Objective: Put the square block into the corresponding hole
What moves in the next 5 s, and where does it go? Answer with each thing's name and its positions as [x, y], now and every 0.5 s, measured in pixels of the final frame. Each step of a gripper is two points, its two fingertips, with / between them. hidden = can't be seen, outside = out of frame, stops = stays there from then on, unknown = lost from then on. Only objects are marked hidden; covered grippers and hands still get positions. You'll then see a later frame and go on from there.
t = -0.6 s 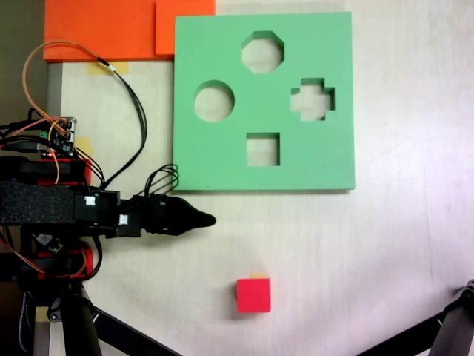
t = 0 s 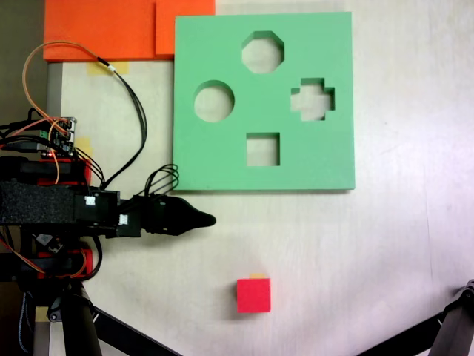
red square block: [253, 295] [253, 295] [253, 295] [253, 295] [253, 295] [253, 295] [253, 295] [254, 295] [254, 292] [252, 286] [251, 265]
gripper: [210, 216]/[179, 215] [209, 216]/[179, 215] [209, 223]/[179, 218] [185, 256]/[162, 232] [201, 276]/[158, 231] [256, 310]/[200, 247] [268, 321]/[215, 258] [265, 316]/[216, 258] [251, 300]/[220, 264] [233, 287]/[211, 261] [231, 286]/[207, 256]

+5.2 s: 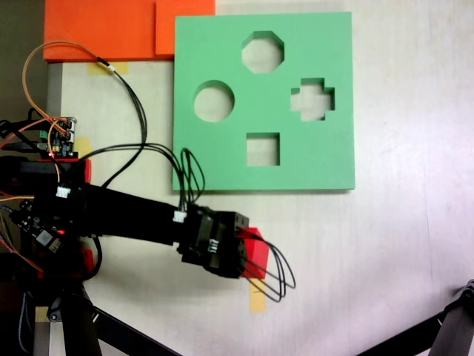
red square block: [250, 253] [256, 160] [261, 148] [263, 141] [260, 142] [260, 143] [261, 147] stops
gripper: [236, 259]/[208, 232] [250, 178]/[216, 163] [265, 161]/[230, 149] [263, 157]/[229, 146] [249, 160]/[216, 147] [247, 162]/[215, 149] [266, 171]/[216, 151] [252, 152]/[176, 140] [237, 244]/[201, 228] [212, 219]/[182, 218] [210, 219]/[180, 217]

